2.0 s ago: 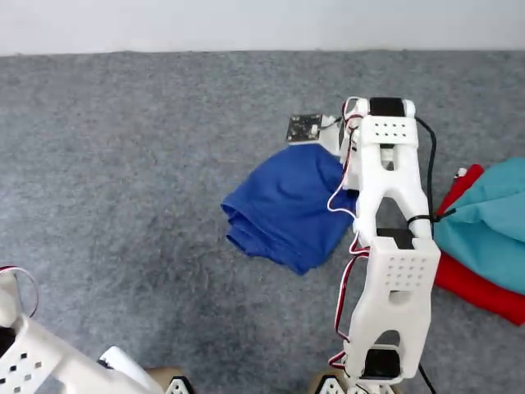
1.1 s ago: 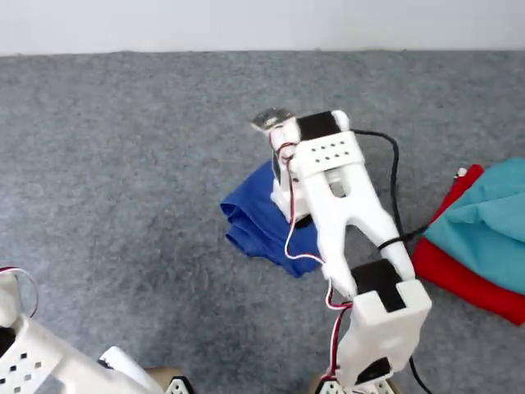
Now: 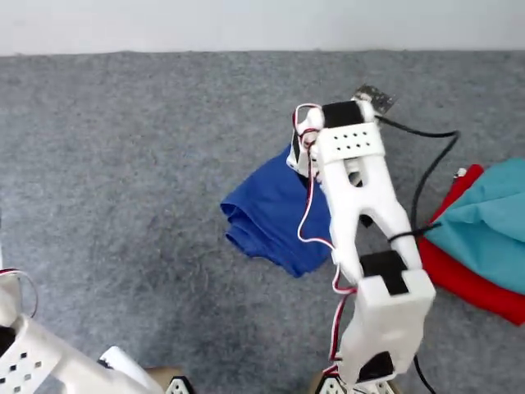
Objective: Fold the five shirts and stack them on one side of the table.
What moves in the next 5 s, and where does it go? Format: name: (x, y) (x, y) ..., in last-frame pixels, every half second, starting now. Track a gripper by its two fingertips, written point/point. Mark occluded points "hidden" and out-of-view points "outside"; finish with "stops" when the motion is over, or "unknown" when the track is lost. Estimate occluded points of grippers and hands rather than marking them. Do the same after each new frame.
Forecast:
blue folded shirt: (294, 209) (295, 205) (301, 203) (326, 200) (296, 190) (283, 184) (324, 195) (335, 194) (334, 196) (331, 199) (331, 199)
right gripper: (315, 185)/(361, 222) (321, 189)/(349, 211) (332, 189)/(344, 196) (357, 165)/(366, 168) (318, 156)/(328, 157) (299, 152)/(309, 152) (353, 167)/(365, 167) (370, 158)/(388, 160) (330, 186)/(345, 184) (324, 210)/(337, 207) (426, 178)/(441, 178)

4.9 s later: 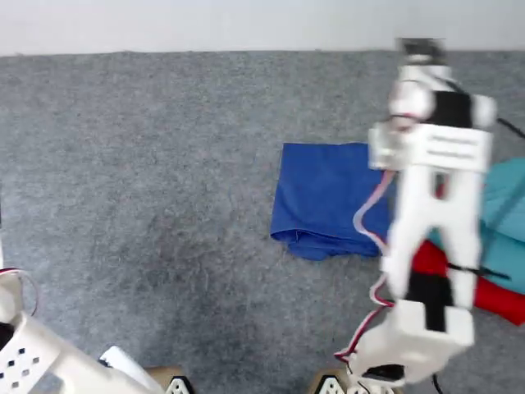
blue folded shirt: (331, 199) (331, 199) (331, 199) (331, 199) (331, 199) (331, 199) (331, 199) (330, 199) (330, 199) (326, 201) (392, 172)
right gripper: (404, 168)/(420, 168) (517, 215)/(523, 218) (514, 227)/(523, 230) (500, 186)/(517, 189) (490, 178)/(507, 181) (484, 175)/(503, 177) (456, 176)/(479, 180) (396, 184)/(425, 190) (336, 191)/(371, 200) (347, 184)/(359, 185) (409, 146)/(419, 148)

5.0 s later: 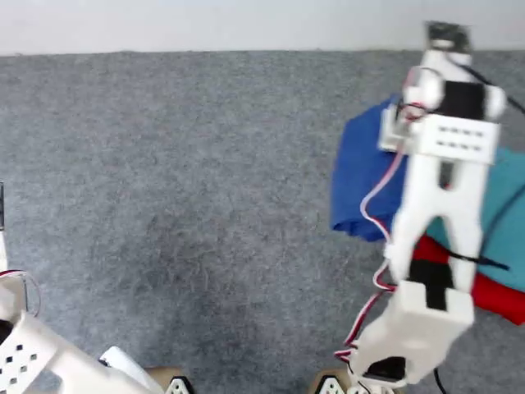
blue folded shirt: (392, 172) (473, 210) (494, 228) (495, 235) (496, 236) stops
left gripper: outside outside outside outside outside outside (32, 269)/(41, 265) (51, 259)/(59, 254) (134, 230)/(142, 228) (177, 244)/(185, 244) (173, 257)/(181, 257)
right gripper: (409, 146)/(419, 148) (498, 186)/(506, 187) (518, 206)/(523, 208) outside (503, 243)/(520, 248) (498, 248)/(510, 251) (450, 228)/(462, 230) (379, 236)/(392, 239) (348, 254)/(358, 256) (338, 270)/(349, 270) (337, 279)/(348, 278)

